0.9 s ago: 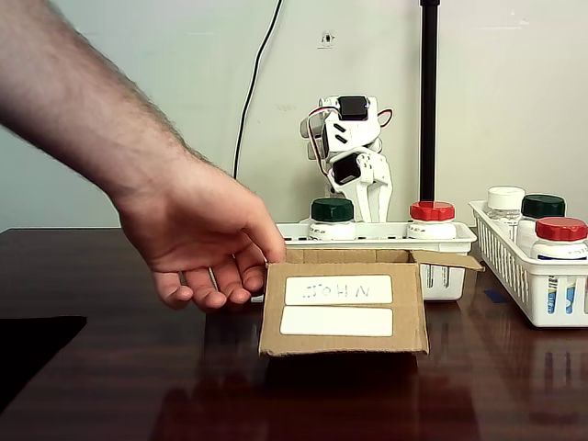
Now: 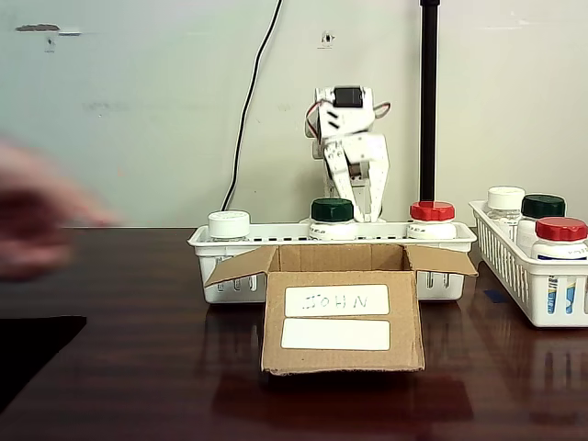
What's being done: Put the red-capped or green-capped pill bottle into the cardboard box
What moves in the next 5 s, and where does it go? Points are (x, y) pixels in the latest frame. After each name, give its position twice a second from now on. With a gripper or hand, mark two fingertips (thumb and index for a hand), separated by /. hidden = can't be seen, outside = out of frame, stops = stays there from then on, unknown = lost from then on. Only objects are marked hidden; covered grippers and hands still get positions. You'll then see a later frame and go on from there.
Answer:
green-capped pill bottle: (333, 246) (333, 246) (344, 207) (347, 189) (332, 224) (318, 259) (309, 279) stops
red-capped pill bottle: (560, 269) (560, 269) (560, 269) (559, 269) (559, 269) (558, 269) (558, 268) (548, 249) (491, 172) (409, 168) (370, 216)
white robot gripper: (360, 220)/(374, 220) (373, 147)/(417, 146) (442, 134)/(494, 131) (500, 155)/(554, 151) (512, 194)/(566, 187) (524, 234)/(579, 224) (537, 254)/(586, 244) (536, 230)/(576, 223) (476, 148)/(523, 144) (382, 144)/(441, 141) (336, 187)/(401, 183)
human hand: (118, 220)/(73, 250) (206, 179)/(207, 177) (288, 162)/(314, 148) (336, 157)/(373, 141) outside outside outside outside (7, 237)/(30, 298) (153, 238)/(165, 298) (227, 249)/(236, 301)

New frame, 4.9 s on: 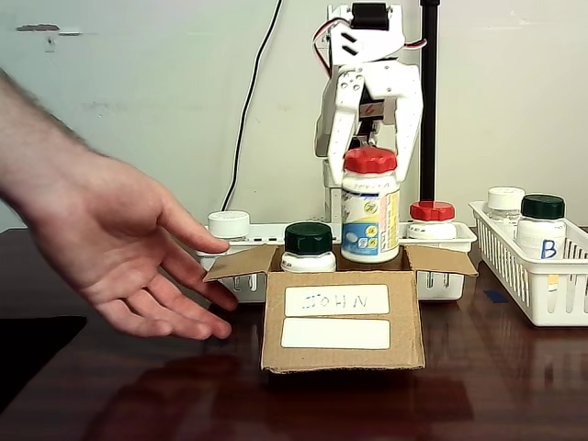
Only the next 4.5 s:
cardboard box labeled JOHN: (342, 307) (342, 307) (331, 309) (222, 276) (73, 276) (17, 292) stops
green-capped pill bottle: (309, 279) (306, 279) (300, 280) (202, 248) hidden hidden hidden hidden hidden hidden
red-capped pill bottle: (370, 206) (367, 256) (362, 279) (270, 253) hidden hidden hidden hidden hidden hidden
white robot gripper: (337, 185)/(401, 181) (333, 196)/(401, 192) (352, 183)/(404, 179) (378, 134)/(404, 133) (384, 132)/(396, 132) (380, 165)/(391, 165) (378, 200)/(390, 199) (381, 232)/(395, 231) (390, 234)/(402, 232) (393, 234)/(402, 232)
human hand: (227, 246)/(235, 306) (229, 261)/(240, 283) (222, 263)/(233, 278) (115, 228)/(122, 246) outside outside outside outside outside outside

